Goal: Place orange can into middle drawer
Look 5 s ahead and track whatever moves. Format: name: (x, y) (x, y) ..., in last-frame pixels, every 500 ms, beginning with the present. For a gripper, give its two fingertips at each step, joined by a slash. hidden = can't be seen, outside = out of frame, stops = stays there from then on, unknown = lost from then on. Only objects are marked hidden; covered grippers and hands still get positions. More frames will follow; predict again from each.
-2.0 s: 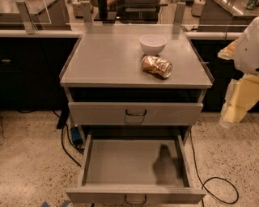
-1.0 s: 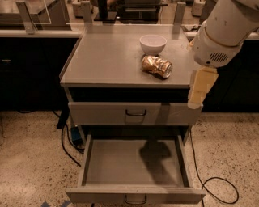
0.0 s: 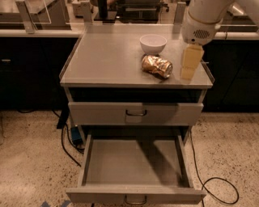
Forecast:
robot gripper: (185, 82)/(184, 40) (179, 79)/(179, 40) (166, 73)/(170, 42) (165, 74)/(169, 43) (161, 78)/(167, 48) (159, 79)/(166, 49) (151, 79)/(160, 51) (150, 80)/(160, 53) (148, 82)/(159, 55) (149, 81)/(158, 58) (150, 79)/(156, 62)

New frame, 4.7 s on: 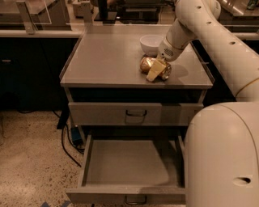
crumpled orange can: (156, 68) (155, 68) (155, 71) (156, 75) (155, 77) (155, 83) (159, 98) (157, 118) (156, 123) (155, 130) (151, 151)
robot gripper: (149, 80)/(157, 61) (150, 78)/(156, 63) (152, 80)/(156, 65) (154, 85)/(158, 68) (153, 87)/(157, 70) (153, 93)/(157, 75) (158, 108)/(161, 89) (156, 128)/(159, 110) (155, 133)/(158, 115) (154, 141)/(157, 123) (150, 161)/(153, 145)

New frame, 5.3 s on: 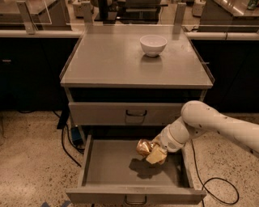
crumpled orange can: (151, 151) (148, 163) (144, 175) (144, 174) (142, 167) (139, 159) (138, 158) (138, 160) (138, 163) stops
robot gripper: (149, 162)/(153, 145) (147, 173)/(150, 157) (142, 184)/(146, 169) (143, 184)/(146, 168) (140, 176)/(144, 161) (137, 167)/(141, 153) (136, 166)/(140, 153) (135, 168)/(140, 155) (136, 170)/(141, 157) (136, 170)/(141, 157) (135, 173)/(142, 155)

